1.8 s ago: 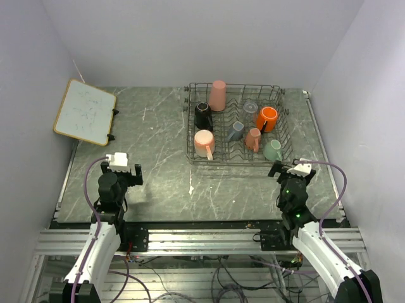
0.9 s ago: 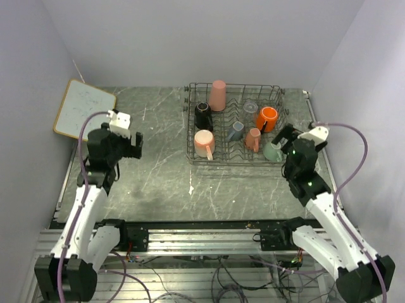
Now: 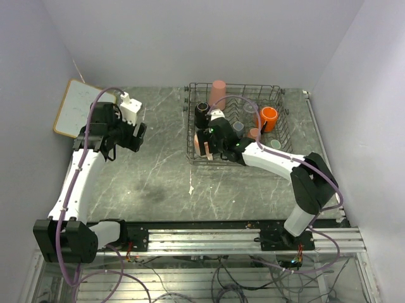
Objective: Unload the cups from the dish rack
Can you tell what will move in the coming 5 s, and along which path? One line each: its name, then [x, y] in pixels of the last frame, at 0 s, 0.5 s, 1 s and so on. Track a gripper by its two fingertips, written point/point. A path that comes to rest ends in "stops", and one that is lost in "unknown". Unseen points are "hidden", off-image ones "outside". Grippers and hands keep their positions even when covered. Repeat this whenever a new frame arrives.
pale pink mug: [204, 144] [204, 144] [204, 143] [207, 135] [198, 124] [179, 130] [167, 140] [161, 145] [159, 144] [156, 129] [146, 117]
robot's left gripper: [125, 132]/[142, 141] [126, 132]/[143, 142] [126, 128]/[144, 138] [128, 126]/[147, 138] [137, 133]/[152, 150] [145, 129]/[155, 151] [150, 131]/[158, 150] [155, 133]/[159, 143] [158, 137]/[158, 139] [148, 124]/[149, 126] [135, 114]/[136, 115]
robot's right gripper: [201, 147]/[218, 142] [205, 153]/[216, 149] [206, 152]/[210, 151] [211, 148]/[213, 148] [203, 132]/[205, 131] [182, 139]/[184, 139] [173, 150]/[174, 151] [167, 156]/[168, 157] [169, 154]/[173, 162] [207, 122]/[215, 132] [222, 126]/[232, 135]

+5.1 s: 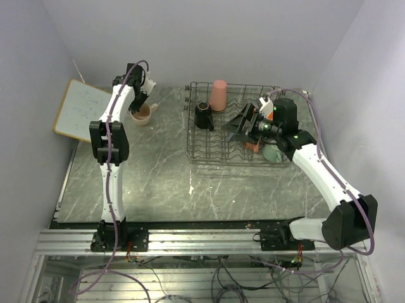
black mug: [203, 116] [203, 116] [203, 116] [203, 116] [203, 116] [203, 116] [204, 116] [204, 116] [205, 115] [198, 127] [185, 137]
robot's left gripper: [134, 112]/[135, 113] [130, 111]/[136, 115] [117, 90]/[134, 100] [128, 97]/[145, 108] [136, 124]/[152, 135] [137, 125]/[152, 137] [137, 126]/[152, 138] [135, 129]/[150, 143] [137, 133]/[151, 148] [143, 139]/[152, 159] [149, 139]/[154, 162]
robot's right gripper: [223, 127]/[234, 135] [224, 131]/[237, 138] [222, 122]/[238, 127] [199, 128]/[214, 125] [201, 128]/[216, 124] [205, 121]/[217, 117] [203, 127]/[209, 124] [206, 126]/[208, 126] [207, 121]/[209, 121] [200, 142]/[202, 142] [185, 145]/[185, 147]

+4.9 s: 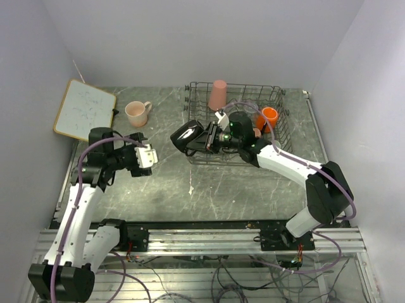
black mug: [187, 137] [176, 139] [164, 141] [160, 131] [162, 119] stops
tall pink tumbler: [218, 95] [218, 95] [218, 95] [218, 95] [218, 95] [218, 95] [218, 95] [218, 95] [217, 95] [220, 92] [211, 114]
robot's left gripper: [147, 140]/[153, 163] [149, 127]/[156, 147] [151, 131]/[152, 133] [152, 124]/[154, 126] [156, 116]/[158, 117] [156, 117]/[160, 121] [146, 96]/[160, 106] [132, 98]/[150, 109] [131, 115]/[147, 129] [111, 126]/[127, 143] [99, 134]/[115, 155]
robot's right gripper: [188, 146]/[189, 147] [174, 152]/[174, 153] [161, 154]/[161, 156] [191, 119]/[197, 129] [215, 112]/[228, 121] [223, 105]/[241, 112] [220, 94]/[240, 98] [213, 96]/[232, 97] [209, 97]/[222, 95] [214, 93]/[228, 91] [205, 120]/[219, 119]

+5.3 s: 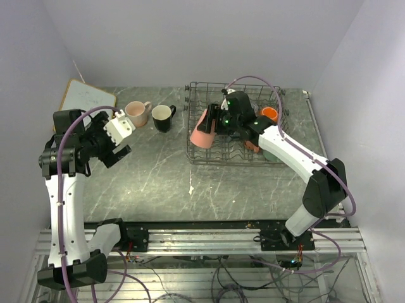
tall pink tumbler: [205, 129] [189, 129] [169, 132] [153, 137] [135, 133] [124, 132] [122, 134] stops
robot's left gripper: [107, 130]/[122, 151] [130, 126]/[139, 150] [150, 124]/[157, 146] [146, 129]/[147, 131] [123, 128]/[125, 129] [118, 131]/[119, 132] [110, 123]/[125, 134] [107, 112]/[124, 124] [125, 118]/[140, 132] [128, 119]/[142, 134] [131, 121]/[145, 135]
robot's right gripper: [200, 128]/[213, 129] [189, 125]/[196, 133] [169, 127]/[172, 138] [156, 131]/[157, 144] [208, 99]/[221, 111] [235, 112]/[255, 120] [251, 114]/[271, 121] [256, 113]/[275, 118] [259, 126]/[272, 129] [264, 129]/[266, 129] [268, 123]/[270, 123]

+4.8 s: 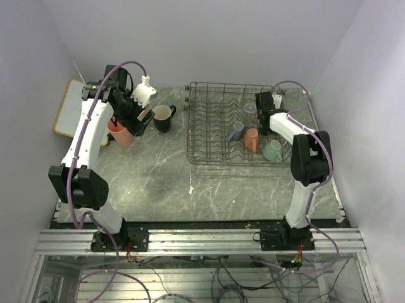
orange mug with black handle: hidden [268, 102] [233, 106] [192, 126] [173, 139] [167, 140] [162, 138] [149, 153] [149, 149] [146, 144] [146, 143]
robot's left gripper: [129, 120]/[144, 134] [135, 123]/[149, 138] [154, 123]/[166, 141] [159, 130]/[167, 152] [155, 126]/[162, 150] [158, 127]/[161, 134] [156, 127]/[157, 130] [140, 149]/[141, 150] [140, 143]/[141, 145] [136, 126]/[142, 138] [136, 107]/[148, 123]
robot's right gripper: [266, 129]/[268, 129] [268, 112]/[271, 113] [235, 114]/[237, 115] [192, 139]/[193, 139] [178, 155]/[178, 156] [170, 155]/[170, 156] [174, 140]/[177, 151] [220, 121]/[232, 130] [230, 125]/[243, 133] [231, 124]/[244, 132] [236, 113]/[254, 122]

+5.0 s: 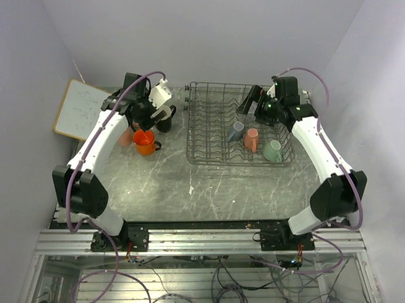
small blue mug: [235, 131] [235, 131] [235, 131] [235, 131] [235, 131] [235, 131] [232, 112] [207, 123] [188, 135] [180, 135] [174, 134]
robot's left gripper: [136, 107]/[149, 124] [134, 127]/[148, 145] [137, 129]/[150, 147] [136, 130]/[150, 148] [136, 130]/[150, 148] [137, 130]/[150, 148] [142, 125]/[155, 144] [155, 117]/[164, 141] [164, 114]/[174, 139] [168, 115]/[175, 134] [169, 124]/[170, 125]
robot's right gripper: [237, 111]/[255, 119] [239, 112]/[260, 117] [227, 128]/[248, 129] [224, 133]/[242, 135] [230, 131]/[245, 132] [231, 130]/[243, 132] [227, 110]/[241, 112] [206, 121]/[215, 124] [190, 134]/[191, 138] [184, 136]/[180, 140] [180, 130]/[176, 137]

